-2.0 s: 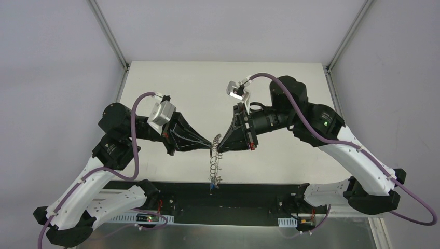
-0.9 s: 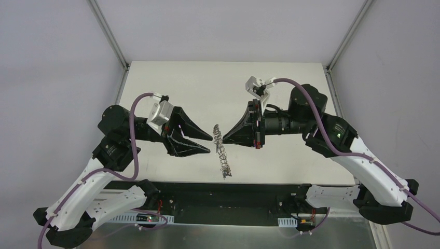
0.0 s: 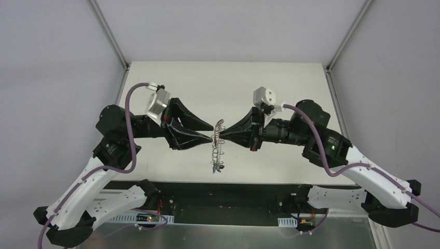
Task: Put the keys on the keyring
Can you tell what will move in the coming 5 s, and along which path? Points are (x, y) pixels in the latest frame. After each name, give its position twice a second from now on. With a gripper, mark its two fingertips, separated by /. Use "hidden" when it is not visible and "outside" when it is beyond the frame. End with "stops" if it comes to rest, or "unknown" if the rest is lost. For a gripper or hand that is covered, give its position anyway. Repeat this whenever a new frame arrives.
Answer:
large metal keyring with small rings and keys: (218, 145) (214, 143) (213, 142) (213, 140) (212, 139) (212, 139) (212, 141) (213, 147) (215, 157) stops
small dark-headed key: (214, 142) (211, 139) (210, 137) (210, 135) (210, 133) (210, 133) (210, 135) (210, 140) (210, 151) stops
robot's left gripper: (214, 128)/(213, 137) (212, 122)/(211, 131) (211, 122)/(211, 126) (212, 121)/(212, 126) (212, 123)/(212, 125) (212, 123)/(212, 124) (212, 123)/(212, 124) (213, 133)/(213, 134) (214, 144)/(214, 145) stops
robot's right gripper: (219, 134)/(219, 134) (215, 130)/(215, 130) (214, 128)/(214, 128) (214, 128)/(214, 128) (213, 126)/(213, 126) (213, 126)/(213, 126) (219, 133)/(220, 124) (229, 138)/(230, 130) (224, 145)/(225, 139) (217, 145)/(217, 140) (215, 145)/(215, 140)

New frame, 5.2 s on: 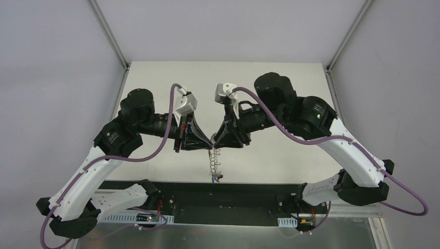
large metal keyring with small rings and keys: (215, 158) (215, 159) (216, 159) (213, 158) (216, 151) (221, 142) (222, 138) stops
small dark-headed key: (210, 153) (210, 153) (210, 153) (209, 153) (212, 145) (218, 134) (219, 128) stops
robot's left gripper: (214, 145)/(214, 146) (214, 145)/(214, 146) (214, 144)/(214, 145) (213, 145)/(213, 145) (207, 136)/(207, 147) (205, 119)/(207, 132) (210, 105)/(211, 120) (217, 112)/(217, 117) (216, 118)/(216, 119) stops
robot's right gripper: (214, 145)/(214, 140) (213, 145)/(213, 140) (213, 146)/(213, 141) (213, 144)/(213, 144) (216, 140)/(216, 140) (223, 126)/(223, 126) (225, 118)/(225, 117) stops

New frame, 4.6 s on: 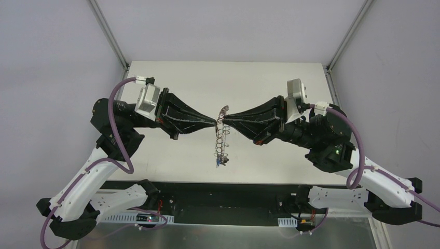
large metal keyring with small rings and keys: (222, 136) (223, 135) (222, 136) (222, 136) (222, 134) (220, 136) (219, 137) (219, 137) (218, 137) (218, 140) (217, 146)
small dark-headed key: (217, 130) (218, 129) (220, 129) (221, 129) (220, 127) (218, 127) (217, 128) (216, 128) (216, 129) (215, 133) (212, 142)
robot's left gripper: (216, 121)/(216, 122) (216, 121)/(216, 122) (218, 121)/(218, 122) (219, 122)/(218, 123) (213, 123)/(210, 136) (211, 111)/(209, 128) (217, 111)/(216, 124) (217, 115)/(216, 124) (217, 120)/(217, 121) (217, 123)/(217, 123) (217, 134)/(217, 134)
robot's right gripper: (223, 117)/(223, 117) (224, 117)/(224, 117) (223, 115)/(223, 115) (222, 116)/(222, 115) (222, 114)/(222, 114) (221, 116)/(221, 116) (220, 118)/(220, 118) (218, 118)/(218, 118) (218, 118)/(218, 118) (219, 123)/(220, 119) (236, 136)/(238, 123)

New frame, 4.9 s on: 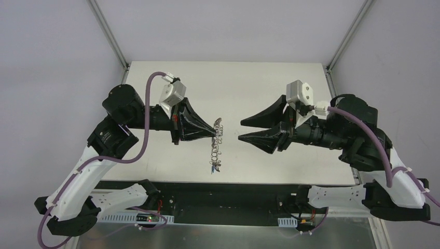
large metal keyring with small rings and keys: (217, 144) (217, 156) (217, 158) (216, 160) (216, 160) (215, 161) (214, 160) (218, 152) (221, 145) stops
small dark-headed key: (212, 140) (212, 151) (211, 155) (210, 155) (209, 156) (209, 156) (208, 156) (214, 148) (219, 139) (222, 134) (222, 135)
robot's left gripper: (217, 132)/(217, 133) (217, 144)/(217, 145) (216, 148)/(216, 148) (215, 148)/(215, 148) (215, 148)/(215, 149) (214, 149)/(214, 149) (214, 148)/(214, 149) (208, 138)/(207, 148) (203, 121)/(204, 134) (217, 110)/(216, 124) (219, 121)/(217, 129)
robot's right gripper: (236, 135)/(238, 122) (223, 150)/(224, 139) (222, 145)/(223, 137) (217, 146)/(217, 138) (214, 146)/(214, 140) (213, 146)/(213, 144) (213, 146)/(213, 146) (217, 139)/(217, 139) (226, 131)/(226, 130) (227, 127)/(227, 127) (227, 127)/(227, 127)

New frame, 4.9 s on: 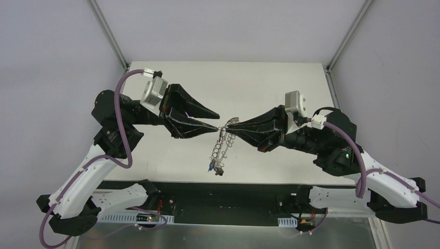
large metal keyring with small rings and keys: (223, 145) (224, 143) (224, 141) (223, 145) (223, 144) (223, 140) (222, 142) (221, 143) (220, 145) (217, 153) (214, 160)
small dark-headed key: (223, 136) (221, 135) (220, 134) (219, 136) (221, 136) (221, 135) (220, 134) (219, 134) (218, 138) (213, 147) (207, 154)
robot's left gripper: (220, 116)/(218, 127) (218, 124)/(216, 131) (219, 126)/(218, 130) (219, 127)/(218, 128) (219, 130)/(219, 131) (219, 126)/(217, 133) (222, 120)/(218, 133) (221, 127)/(221, 128) (221, 130)/(221, 130) (218, 140)/(218, 141) (213, 148)/(213, 149)
robot's right gripper: (227, 127)/(227, 127) (226, 127)/(226, 127) (225, 126)/(225, 126) (225, 127)/(225, 127) (225, 125)/(225, 125) (225, 124)/(225, 124) (223, 126)/(223, 126) (221, 126)/(221, 126) (222, 130)/(223, 127) (225, 140)/(227, 130) (223, 145)/(225, 137)

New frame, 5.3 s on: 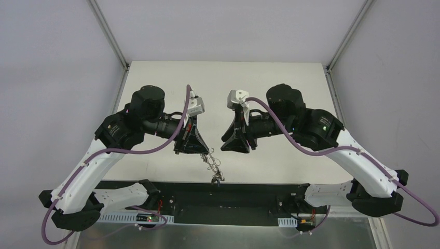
large metal keyring with small rings and keys: (212, 164) (214, 163) (212, 163) (210, 159) (210, 160) (212, 159) (212, 156) (214, 149) (215, 146) stops
small dark-headed key: (204, 156) (204, 157) (205, 157) (205, 158) (205, 157) (210, 152) (209, 147) (208, 140) (209, 139) (211, 141) (212, 142)
robot's left gripper: (210, 151)/(210, 151) (210, 151)/(211, 151) (210, 150)/(210, 151) (210, 149)/(210, 150) (209, 149)/(209, 150) (198, 142)/(198, 152) (202, 125)/(203, 137) (207, 125)/(206, 137) (210, 128)/(209, 136) (211, 130)/(210, 133) (209, 132)/(209, 133)
robot's right gripper: (221, 147)/(222, 140) (214, 150)/(213, 141) (211, 150)/(210, 143) (210, 151)/(209, 145) (208, 147)/(208, 147) (211, 147)/(211, 146) (214, 139)/(214, 139) (214, 130)/(214, 130) (214, 130)/(214, 130) (215, 129)/(215, 129) (216, 126)/(216, 126)

